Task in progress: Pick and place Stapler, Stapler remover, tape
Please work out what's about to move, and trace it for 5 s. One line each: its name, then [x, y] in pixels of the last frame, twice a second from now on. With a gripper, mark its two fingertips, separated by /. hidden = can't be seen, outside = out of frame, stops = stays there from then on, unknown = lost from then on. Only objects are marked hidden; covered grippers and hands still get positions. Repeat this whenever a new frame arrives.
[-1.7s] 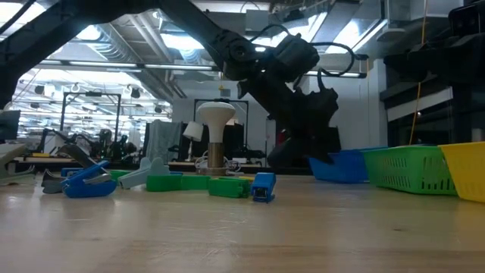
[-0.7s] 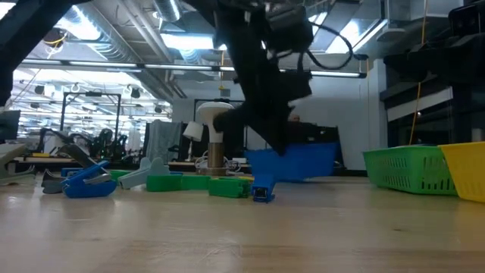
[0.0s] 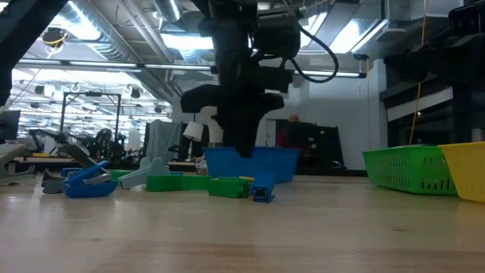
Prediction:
light gray stapler: [145, 174] [145, 174] [145, 174] [145, 174] [145, 174] [145, 174] [145, 174] [141, 174] [179, 160] [224, 141] [248, 122]
robot's left gripper: [247, 155]/[243, 155] [251, 105]/[244, 104] [187, 115]/[181, 110] [148, 147]/[145, 146] [152, 147]/[153, 146] [147, 160]/[148, 161] [142, 167]/[142, 167] [151, 164]/[151, 164] [181, 143]/[181, 143] [225, 127]/[225, 127] [245, 101]/[245, 101]

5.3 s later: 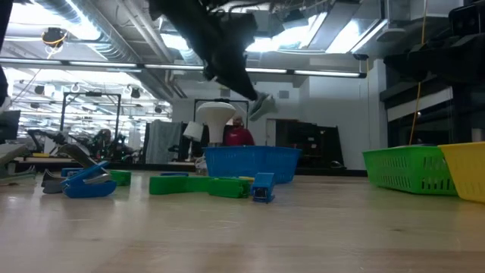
light gray stapler: [262, 106] [253, 133] [246, 155] hidden hidden hidden hidden hidden hidden hidden hidden
robot's left gripper: [253, 98]/[253, 98] [249, 131]/[249, 131] [246, 141]/[246, 141] [244, 135]/[245, 139] [256, 80]/[257, 81] [157, 89]/[157, 86] [14, 89]/[13, 89] outside outside outside [2, 148]/[7, 141]

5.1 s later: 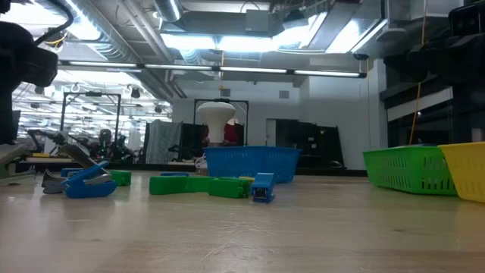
off-white stapler: [11, 164] [12, 165] [25, 163] [64, 146] [119, 112] [170, 72] [205, 59] [234, 78] [261, 107] [264, 141] [265, 154]
robot's left gripper: outside/[5, 141] [4, 153]/[6, 150] [33, 144]/[33, 144] [68, 127]/[68, 127] [116, 97]/[116, 97] [168, 56]/[168, 56] [192, 41]/[192, 41] [224, 65]/[224, 65] [258, 97]/[258, 97] [258, 137]/[258, 137] [255, 145]/[258, 144]

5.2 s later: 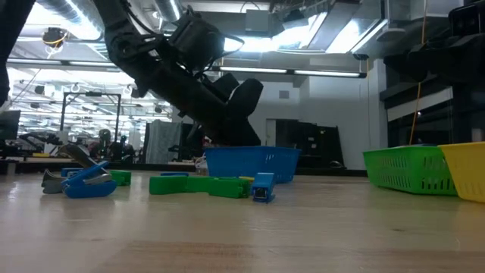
dark gray stapler: [74, 170] [74, 170] [74, 170] [74, 170] [74, 170] [74, 170] [74, 170] [75, 170] [86, 162] [156, 115] [201, 89]
small blue stapler: [89, 182] [89, 182] [89, 182] [89, 182] [89, 182] [89, 182] [89, 182] [89, 182] [89, 182] [95, 187] [100, 190]
robot's left gripper: [255, 145]/[259, 144] [271, 112]/[274, 109] [273, 63]/[275, 61] [253, 13]/[253, 12] [183, 48]/[184, 45] [102, 125]/[116, 114] [82, 147]/[98, 136] [89, 153]/[96, 147] [89, 146]/[90, 146] [154, 93]/[154, 93] [210, 57]/[210, 57]

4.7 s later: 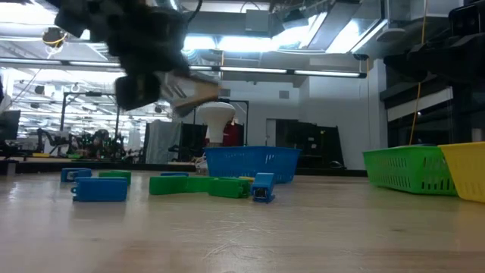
dark gray stapler: [189, 93] [209, 86] [228, 80] [243, 79] [256, 109] [257, 133] [251, 144] hidden hidden hidden hidden
robot's left gripper: [188, 70]/[188, 70] [218, 55]/[218, 54] [230, 50]/[230, 50] [232, 62]/[232, 62] [245, 98]/[245, 98] [254, 123]/[255, 123] [246, 130]/[246, 130] [242, 132]/[246, 129] [256, 116]/[260, 112] [250, 96]/[252, 92] [142, 101]/[144, 93]

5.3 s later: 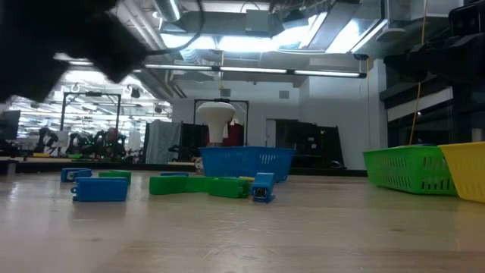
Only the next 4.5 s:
gray stapler: hidden hidden hidden hidden hidden hidden [14, 176] [62, 161] [144, 137] [225, 112]
small blue stapler: [100, 190] [100, 190] [100, 190] [100, 190] [100, 190] [100, 190] [100, 190] [115, 189] [140, 189] [164, 189]
robot's left gripper: outside/[2, 92] outside outside outside outside outside outside [83, 166]/[83, 166] [178, 138]/[178, 138] [238, 106]/[238, 106]

